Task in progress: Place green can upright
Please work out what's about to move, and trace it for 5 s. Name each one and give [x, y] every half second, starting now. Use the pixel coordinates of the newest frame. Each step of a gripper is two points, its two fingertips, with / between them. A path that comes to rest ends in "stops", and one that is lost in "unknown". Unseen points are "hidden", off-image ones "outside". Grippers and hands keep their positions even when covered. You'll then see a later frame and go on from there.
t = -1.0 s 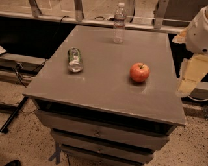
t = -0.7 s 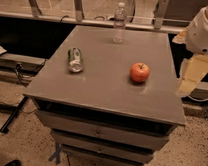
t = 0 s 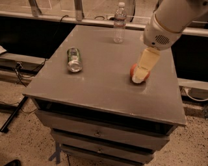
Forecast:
green can: [74, 60] [75, 60] [75, 60] [75, 60] [75, 60] [74, 60] [74, 60] [79, 57] [79, 53] [75, 42] [70, 35]
robot gripper: [136, 81]/[141, 38] [110, 73]/[125, 39] [84, 66]/[109, 41] [65, 59]/[98, 42] [61, 57]/[96, 44] [59, 55]/[95, 46] [63, 56]/[96, 49] [69, 57]/[87, 52] [69, 52]/[84, 48] [64, 41]/[79, 36] [58, 32]/[72, 25]

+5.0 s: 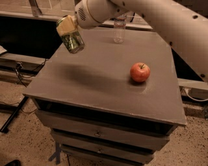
green can: [70, 35] [70, 33] [73, 32] [77, 42] [81, 53] [81, 60] [84, 67] [89, 70] [92, 71] [92, 74] [93, 74]
robot gripper: [58, 32]/[72, 25] [59, 28]/[71, 22] [61, 27]/[73, 20] [66, 38]/[77, 30] [71, 50]/[81, 42] [73, 58]/[83, 50] [76, 65]/[86, 56] [81, 68]/[91, 58] [84, 71]/[95, 60] [85, 76]/[97, 64] [85, 84]/[104, 61]

